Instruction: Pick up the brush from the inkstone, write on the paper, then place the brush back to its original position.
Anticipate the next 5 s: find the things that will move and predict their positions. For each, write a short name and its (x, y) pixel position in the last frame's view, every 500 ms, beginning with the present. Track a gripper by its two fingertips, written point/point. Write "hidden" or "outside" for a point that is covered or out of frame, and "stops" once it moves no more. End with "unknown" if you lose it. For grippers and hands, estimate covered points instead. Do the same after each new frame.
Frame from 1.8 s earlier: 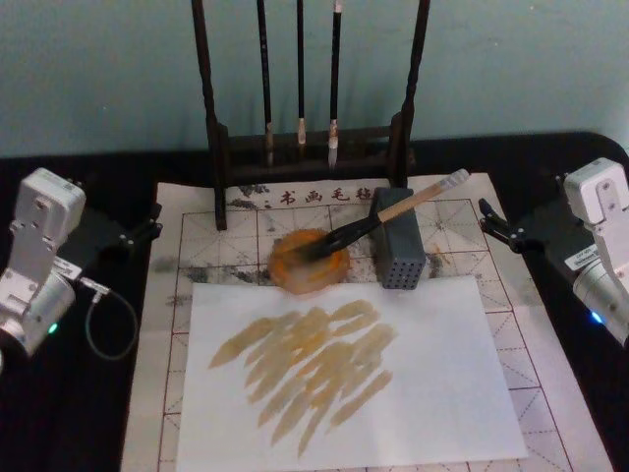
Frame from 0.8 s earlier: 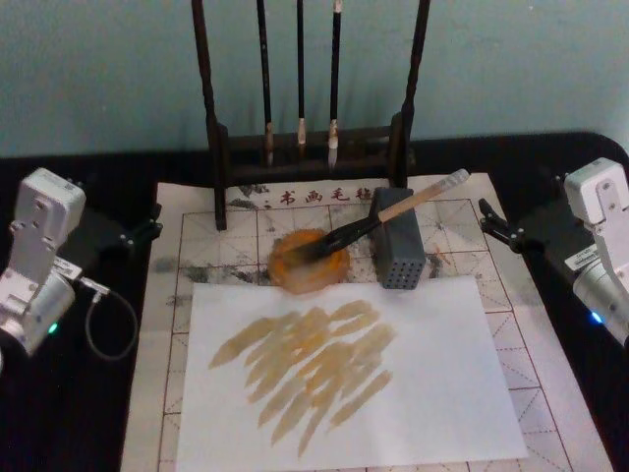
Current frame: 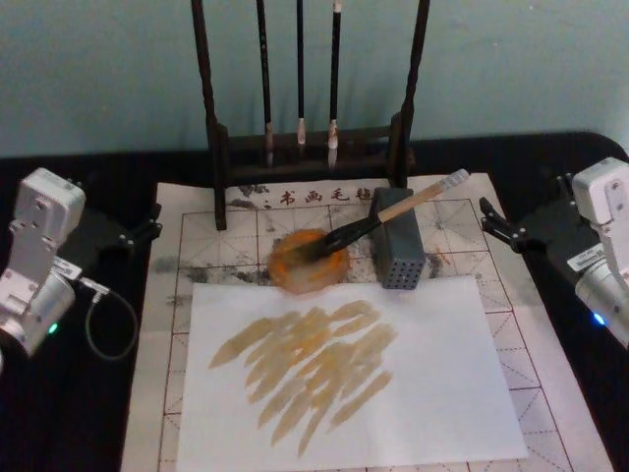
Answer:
robot's right gripper: (485, 199)/(542, 168) (471, 198)/(527, 175) (453, 191)/(498, 185) (445, 179)/(476, 190) (434, 172)/(457, 189) (423, 171)/(443, 190) (420, 172)/(440, 191) (421, 172)/(441, 191) (421, 172)/(442, 191) (422, 173)/(440, 189) (427, 178)/(435, 185)

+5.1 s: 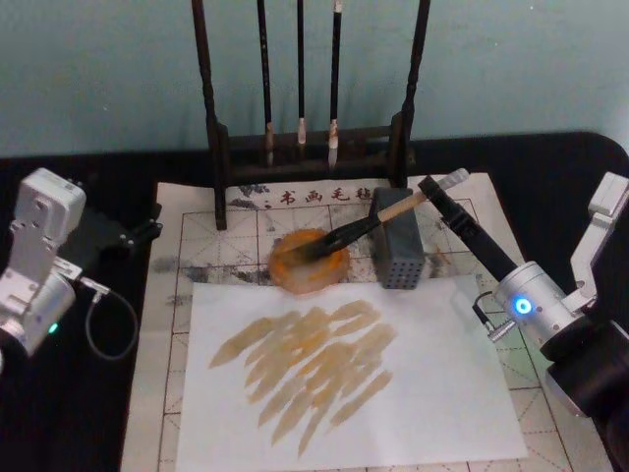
large wooden-handled calligraphy brush: (366, 223) (366, 223) (367, 219) (379, 209) (401, 225) (423, 240) (436, 252) (444, 260) (452, 267) (449, 276) (447, 284)
robot's right gripper: (428, 179)/(435, 185) (430, 181)/(434, 185) (433, 176)/(437, 180) (448, 161)/(450, 165) (472, 155)/(474, 158) (494, 169)/(498, 170) (500, 195)/(504, 193) (500, 193)/(505, 190) (494, 205)/(500, 199) (489, 213)/(494, 207) (485, 221)/(490, 215)

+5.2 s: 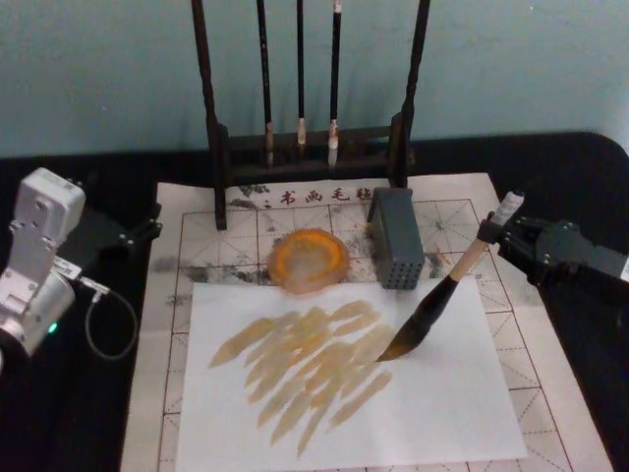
large wooden-handled calligraphy brush: (448, 285) (458, 281) (469, 275) (480, 266) (484, 244) (464, 224) (424, 193) (389, 187) (373, 199) (370, 205) (367, 211)
robot's right gripper: (485, 223)/(490, 217) (496, 219)/(501, 213) (510, 215)/(516, 209) (521, 207)/(528, 202) (529, 188)/(535, 183) (513, 166)/(519, 162) (477, 135)/(482, 134) (448, 133)/(452, 134) (431, 151)/(435, 154) (425, 165)/(429, 168) (425, 169)/(429, 173)

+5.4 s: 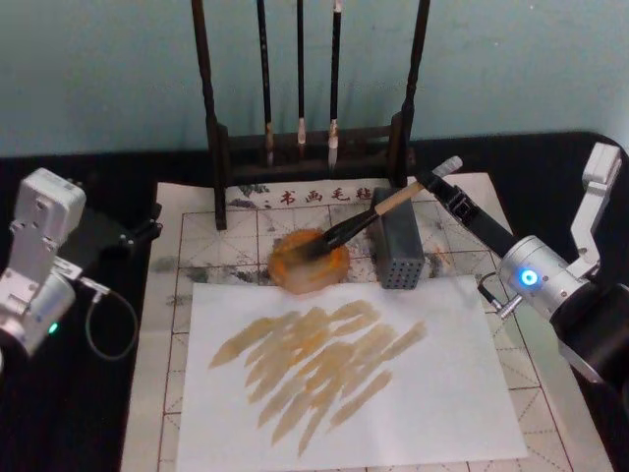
robot's right gripper: (425, 172)/(429, 176) (425, 171)/(429, 175) (422, 169)/(429, 176) (417, 163)/(433, 181) (416, 161)/(436, 183) (423, 172)/(451, 182) (447, 193)/(493, 188) (449, 202)/(500, 194) stops

